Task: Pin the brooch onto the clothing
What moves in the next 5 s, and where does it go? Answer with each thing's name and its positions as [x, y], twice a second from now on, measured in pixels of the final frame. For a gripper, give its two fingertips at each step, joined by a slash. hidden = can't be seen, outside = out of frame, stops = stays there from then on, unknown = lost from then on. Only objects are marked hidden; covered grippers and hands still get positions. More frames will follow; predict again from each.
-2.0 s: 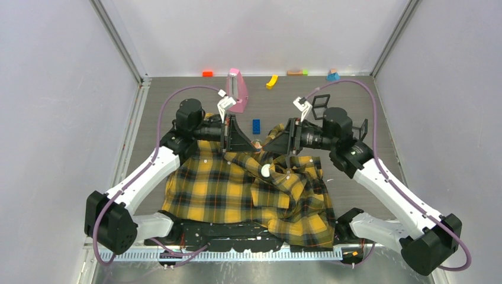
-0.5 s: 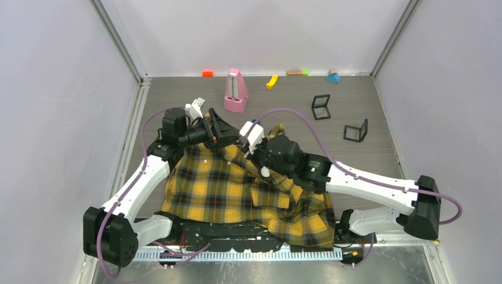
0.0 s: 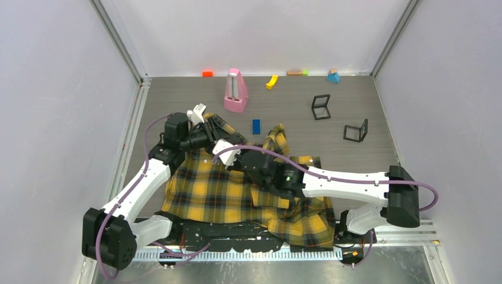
round red brooch with white back: hidden [237, 146] [233, 145] [233, 143] [233, 143] [234, 144] [239, 140] stops
robot's left gripper: [237, 144]/[240, 140] [237, 143]/[238, 141] [234, 140]/[234, 139] [232, 135]/[233, 135] [234, 135]/[234, 135] [236, 136]/[236, 136] [236, 137]/[239, 139] stops
robot's right gripper: [236, 145]/[236, 145] [235, 146]/[236, 145] [238, 156]/[251, 138] [255, 139]/[271, 132] [245, 141]/[250, 140] [239, 143]/[241, 142] [242, 137]/[242, 137] [249, 135]/[249, 135] [247, 138]/[248, 138] stops

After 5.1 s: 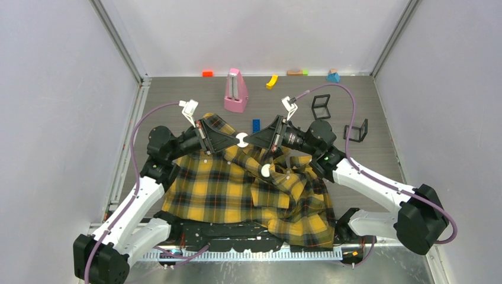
round red brooch with white back: [242, 140] [240, 137] [242, 141] [243, 151] [244, 161] [246, 168] [250, 166] [253, 164] [258, 162] stops
round green brooch with white back: [266, 170] [266, 170] [266, 170] [264, 158] [261, 146] [260, 137] [259, 141] [259, 144] [260, 144] [257, 146] [256, 150]
robot's left gripper: [239, 139]/[239, 139] [238, 137]/[238, 137] [238, 141]/[238, 141] [237, 149]/[237, 149] [234, 158]/[235, 158] [243, 165]/[243, 165] [248, 162]/[248, 162] [250, 163]/[250, 163] [256, 161]/[256, 161] stops
robot's right gripper: [244, 139]/[245, 139] [243, 136]/[243, 136] [245, 140]/[251, 139] [265, 165]/[276, 160] [269, 162]/[270, 162] [257, 138]/[266, 137] [263, 145]/[276, 142] [269, 152]/[276, 150] [272, 152]/[274, 152] [267, 157]/[267, 157] [265, 161]/[265, 161]

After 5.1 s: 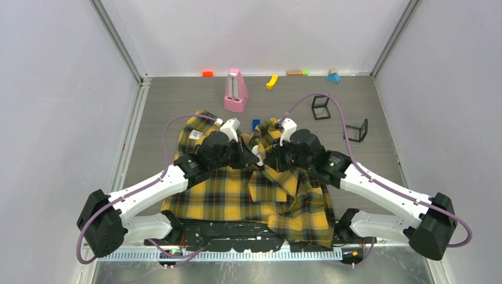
robot's right gripper: [265, 161]/[265, 161] [265, 164]/[265, 163] [264, 160]/[277, 154] [270, 158]/[280, 152] [268, 160]/[268, 160] [269, 162]/[276, 157] [266, 161]/[272, 154] [265, 160]/[268, 156] [263, 158]/[264, 156] stops

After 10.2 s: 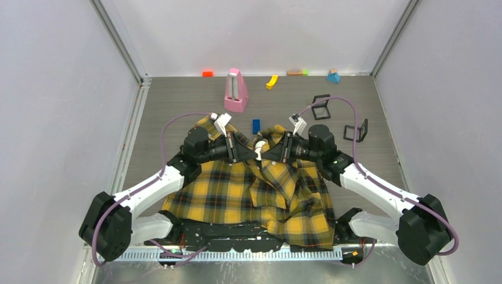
yellow plaid shirt: [249, 185] [249, 185] [249, 185] [249, 185] [245, 186] [243, 186] [242, 186] [242, 186] [245, 182] [254, 163] [259, 138]
round red brooch with white back: [259, 155] [260, 152] [262, 152] [264, 153] [248, 192] [239, 213] [240, 211] [240, 211] [250, 200] [268, 171] [270, 148]
round green brooch with white back: [261, 144] [261, 144] [263, 144] [266, 146] [246, 186] [235, 208] [236, 206] [236, 206] [245, 196] [261, 169] [258, 142]
robot's left gripper: [258, 155]/[258, 155] [257, 155]/[257, 155] [219, 142]/[236, 143] [194, 144]/[214, 139] [200, 150]/[200, 150] [179, 150]/[187, 142] [199, 128]/[215, 123] [252, 140]/[270, 145] [256, 147]/[256, 147] [227, 88]/[228, 88] [162, 71]/[162, 71]
robot's right gripper: [264, 155]/[265, 155] [264, 152]/[267, 152] [292, 139]/[309, 144] [290, 155]/[305, 164] [269, 182]/[270, 182] [281, 183]/[292, 184] [279, 161]/[298, 164] [275, 176]/[289, 178] [289, 168]/[289, 169] [322, 120]/[323, 120] [376, 103]/[377, 102]

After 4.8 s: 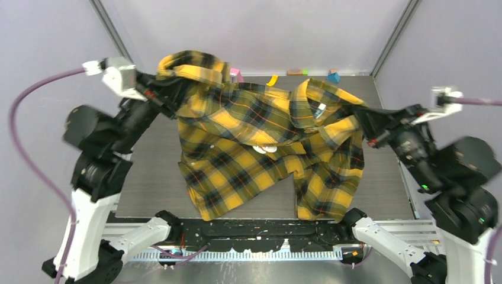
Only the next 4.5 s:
yellow plaid shirt: [267, 139] [240, 137] [259, 153] [251, 175] stops
round red brooch with white back: [270, 148] hidden [271, 144] [263, 160] stops
round green brooch with white back: [260, 148] [253, 129] [255, 111] [249, 140] stops
robot's left gripper: [192, 71]/[193, 71] [120, 65]/[122, 65] [178, 78]/[199, 80] [191, 119]/[214, 118] [204, 157]/[222, 150] [195, 169]/[212, 158] [188, 172]/[206, 161] [177, 124]/[201, 121] [151, 123]/[180, 122] [151, 124]/[179, 123]
robot's right gripper: [354, 104]/[355, 104] [389, 99]/[390, 98] [316, 100]/[327, 102] [299, 127]/[319, 131] [295, 154]/[313, 159] [292, 152]/[308, 159] [302, 152]/[319, 162] [324, 120]/[347, 129] [351, 122]/[377, 133] [349, 124]/[375, 135]

